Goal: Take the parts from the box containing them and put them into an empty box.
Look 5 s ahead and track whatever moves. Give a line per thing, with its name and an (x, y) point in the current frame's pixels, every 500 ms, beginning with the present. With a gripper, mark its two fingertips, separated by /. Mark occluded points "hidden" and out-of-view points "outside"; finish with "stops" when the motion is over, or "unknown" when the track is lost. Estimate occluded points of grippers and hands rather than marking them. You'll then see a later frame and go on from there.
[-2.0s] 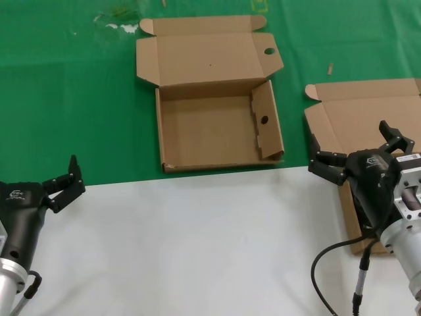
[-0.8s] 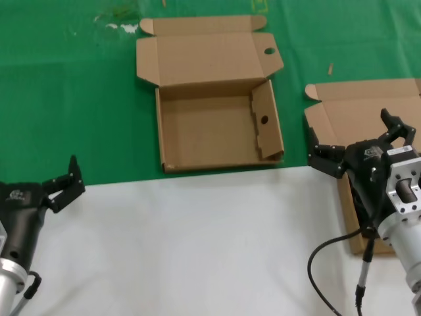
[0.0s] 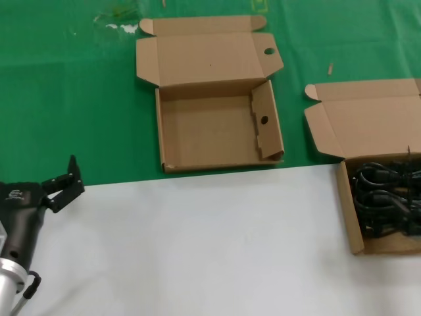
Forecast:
bundled black power cord: (404, 205) (404, 205) (404, 205) (404, 205) (404, 205) (403, 203) (403, 198) (404, 188) (404, 201) stops
robot's right gripper: (393, 202)/outside outside outside (407, 224)/outside (408, 227)/(418, 183) (411, 218)/(416, 198) (408, 212)/(410, 204) (413, 200)/(416, 193) (412, 169)/(413, 165) outside outside

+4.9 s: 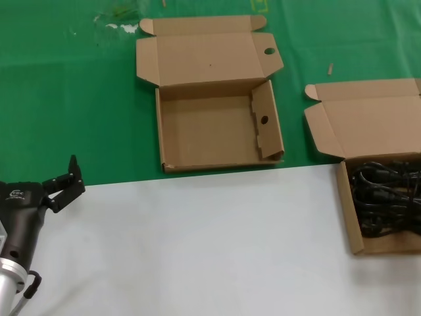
bundled black power cord: (404, 202) (404, 202) (405, 201) (406, 194) (407, 184) (392, 167) (310, 144) (228, 121) (210, 121) (210, 130) (210, 130)
robot's right gripper: outside (415, 221)/outside (399, 210)/(411, 172) (403, 207)/(411, 183) (406, 199)/(409, 189) (393, 170)/(397, 159) (290, 135)/(293, 124) (212, 124)/(213, 114) (209, 126)/(211, 112) (210, 133)/(212, 106) (212, 144)/(216, 98)

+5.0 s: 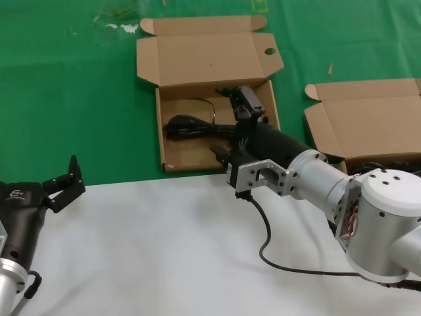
robot's right gripper: (212, 144)/(216, 98) (214, 153)/(220, 92) (215, 154)/(221, 91) (204, 147)/(223, 83) (202, 133)/(240, 73) (219, 121)/(274, 73) (253, 119)/(317, 86) (299, 131)/(367, 114) (312, 136)/(380, 123) stops

